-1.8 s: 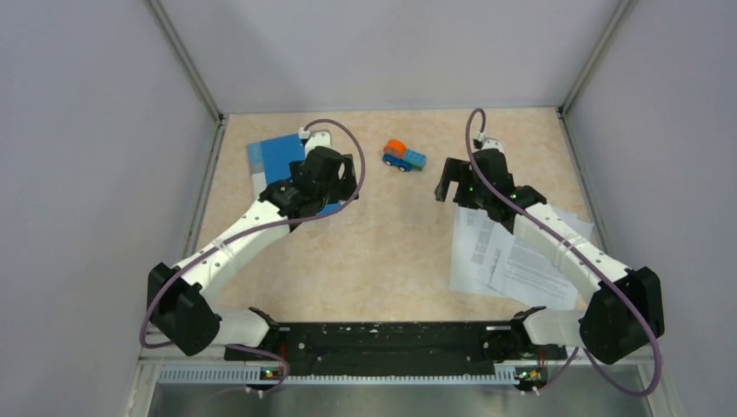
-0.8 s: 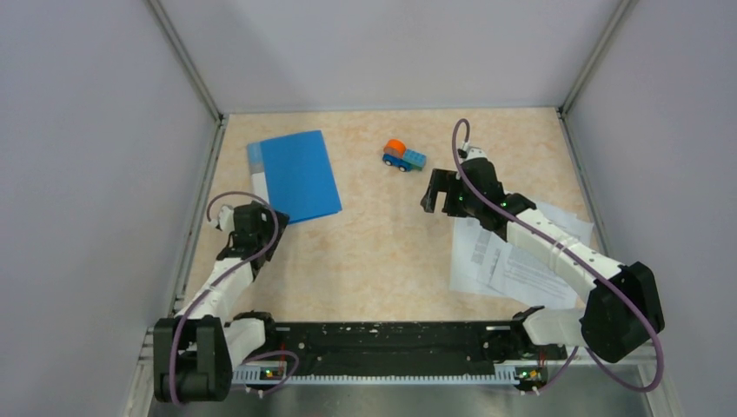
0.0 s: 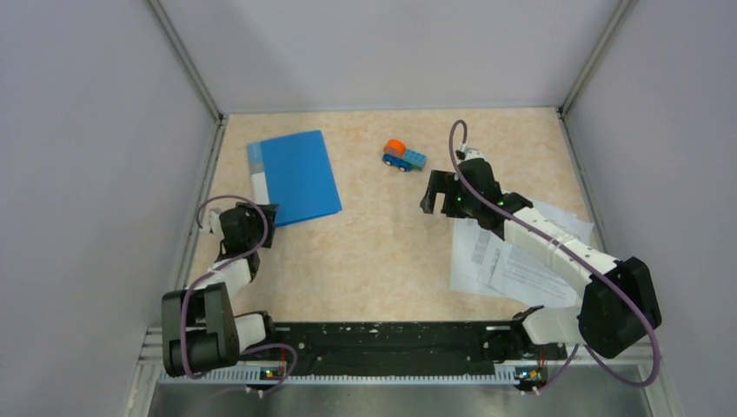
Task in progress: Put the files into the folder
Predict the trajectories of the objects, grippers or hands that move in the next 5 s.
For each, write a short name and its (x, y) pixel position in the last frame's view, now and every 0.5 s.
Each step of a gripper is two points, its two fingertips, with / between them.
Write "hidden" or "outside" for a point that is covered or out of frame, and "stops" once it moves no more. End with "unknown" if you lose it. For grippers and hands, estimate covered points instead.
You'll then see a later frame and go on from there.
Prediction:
blue folder: (294, 179) (294, 179) (294, 179) (294, 177) (297, 175) (306, 183) (320, 202) (325, 206) (323, 206) (326, 206) (353, 222)
robot's left gripper: (273, 225)/(276, 205) (274, 227)/(277, 206) (275, 225)/(277, 206) (279, 222)/(280, 206) (281, 212)/(281, 212) (288, 219)/(288, 219) (299, 243)/(299, 243) (301, 245)/(301, 245) (299, 245)/(299, 245) (283, 242)/(289, 224) (291, 203)/(309, 185)
robot's right gripper: (422, 204)/(453, 207) (422, 204)/(453, 207) (422, 204)/(453, 207) (421, 205)/(452, 208) (412, 207)/(442, 210) (388, 210)/(415, 214) (360, 214)/(382, 220) (349, 208)/(367, 217) (353, 210)/(356, 212) (355, 211)/(355, 211) (367, 210)/(367, 210)

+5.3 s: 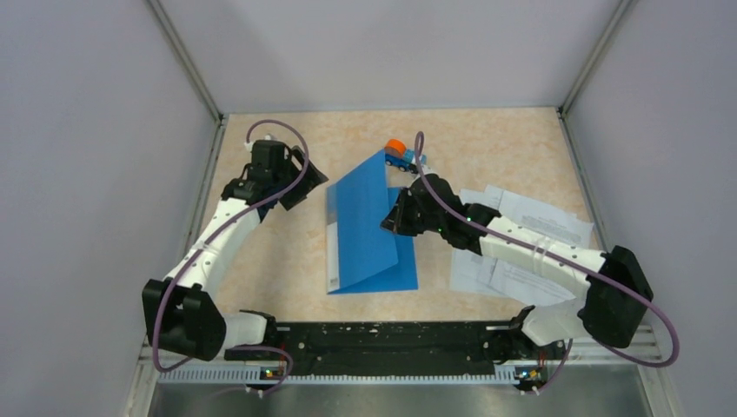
blue folder: (368, 232) (371, 232) (331, 255) (301, 240) (294, 227) (294, 227) (295, 227) (313, 230) (345, 238) (355, 238) (355, 238)
robot's left gripper: (306, 195)/(325, 178) (300, 180)/(323, 163) (248, 135)/(276, 117) (257, 149)/(286, 138) (256, 172)/(283, 161) (262, 204)/(288, 196) (245, 196)/(266, 178) (261, 207)/(277, 188) (306, 232)/(322, 214) (304, 241)/(325, 230) (304, 246)/(325, 238)
robot's right gripper: (382, 224)/(382, 224) (356, 211)/(370, 211) (285, 221)/(309, 212) (274, 227)/(297, 214) (299, 208)/(305, 206) (305, 197)/(308, 197) (343, 228)/(366, 229) (344, 239)/(369, 240) (371, 232)/(396, 238) (387, 231)/(413, 237) (385, 236)/(411, 241)

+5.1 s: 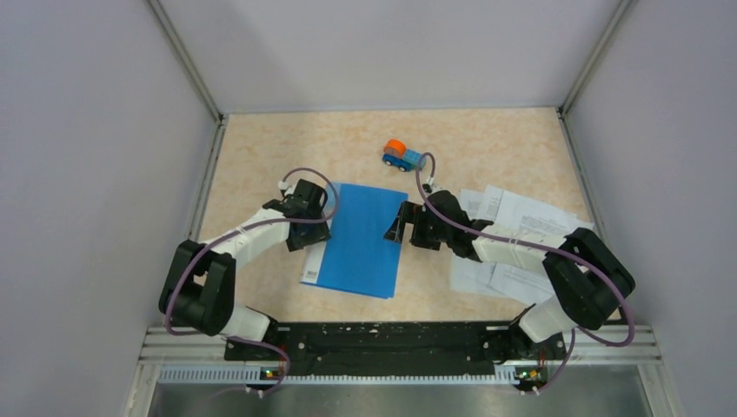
blue folder: (355, 238) (371, 234) stops
robot's left gripper: (303, 247)/(324, 240) (323, 250)/(340, 241) (326, 244)/(341, 238) (323, 216)/(346, 211) (316, 192)/(335, 183) (307, 209)/(326, 199) (304, 218)/(323, 208) (311, 231)/(327, 222) stops
robot's right gripper: (385, 236)/(411, 241) (387, 235)/(413, 240) (400, 235)/(426, 241) (392, 262)/(419, 266) (360, 280)/(384, 289) (339, 277)/(357, 290) (337, 269)/(348, 282) (345, 268)/(352, 281) (351, 268)/(355, 279) (358, 272)/(360, 276) (361, 273)/(361, 274)

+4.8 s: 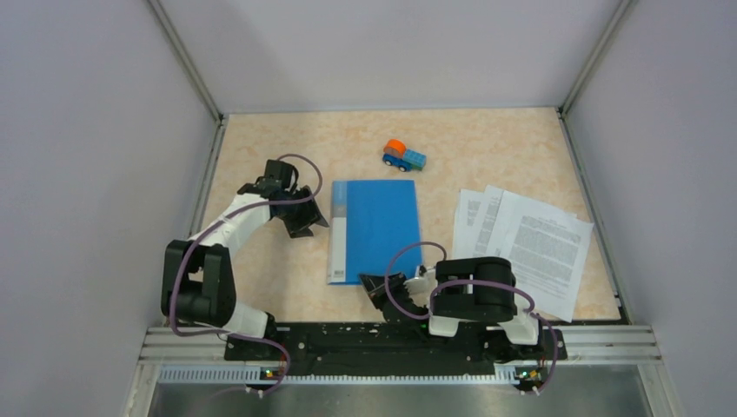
blue folder: (374, 233) (374, 229) (368, 228) (366, 230) (361, 231) (349, 230) (351, 230) (348, 226) (348, 227) (340, 227) (341, 226)
robot's left gripper: (313, 234)/(327, 225) (305, 227)/(322, 217) (294, 200)/(317, 186) (293, 175)/(317, 164) (295, 190)/(306, 186) (297, 194)/(297, 194) (307, 189)/(307, 189) (305, 185)/(305, 185) (282, 191)/(293, 186) (244, 176)/(268, 163) (295, 171)/(306, 166)
robot's right gripper: (360, 273)/(361, 274) (359, 271)/(359, 272) (339, 267)/(339, 267) (341, 269)/(341, 269) (336, 272)/(336, 272) (317, 302)/(344, 281) (335, 294)/(367, 268) (349, 233)/(381, 223) (329, 229)/(359, 222) stops

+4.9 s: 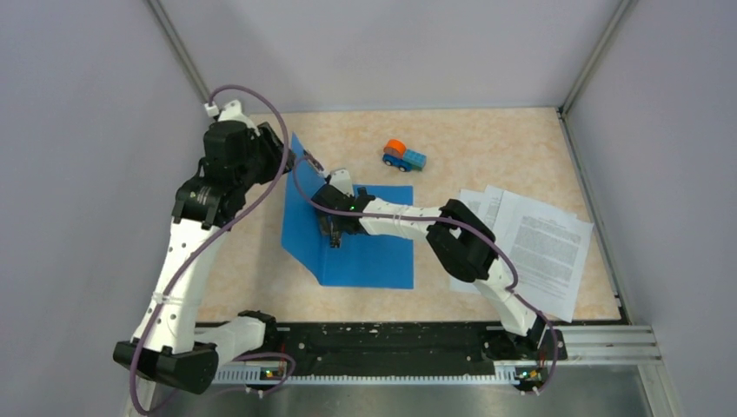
blue folder: (342, 226) (337, 226) (335, 226) (332, 226) (330, 227) (328, 227) (325, 228) (328, 231) (336, 233) (343, 235) (343, 236)
robot's left gripper: (278, 161)/(293, 154) (296, 196)/(308, 187) (286, 194)/(306, 176) (298, 207)/(314, 192) (302, 208)/(321, 190) (292, 205)/(311, 189) (285, 216)/(303, 198) (300, 242)/(313, 230) (330, 237)/(336, 232) (338, 243)/(347, 237) (308, 250)/(324, 241)
robot's right gripper: (330, 226)/(360, 217) (330, 225)/(359, 217) (329, 225)/(359, 217) (333, 223)/(362, 218) (335, 222)/(363, 218) (336, 222)/(364, 219) (337, 221)/(365, 218) (353, 214)/(380, 213) (363, 206)/(390, 207) (368, 209)/(395, 206) (365, 223)/(391, 218)

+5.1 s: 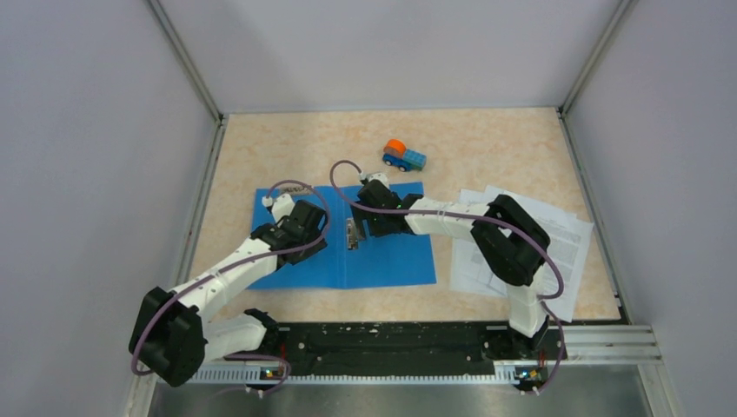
robot's right gripper: (361, 234)/(386, 227) (354, 248)/(376, 241) (344, 241)/(365, 234) (354, 243)/(367, 237) (358, 241)/(370, 236) (361, 240)/(371, 236) (363, 238)/(369, 235) (364, 239)/(368, 237) (363, 240)/(366, 239) (360, 240)/(363, 238) (356, 239)/(359, 238)

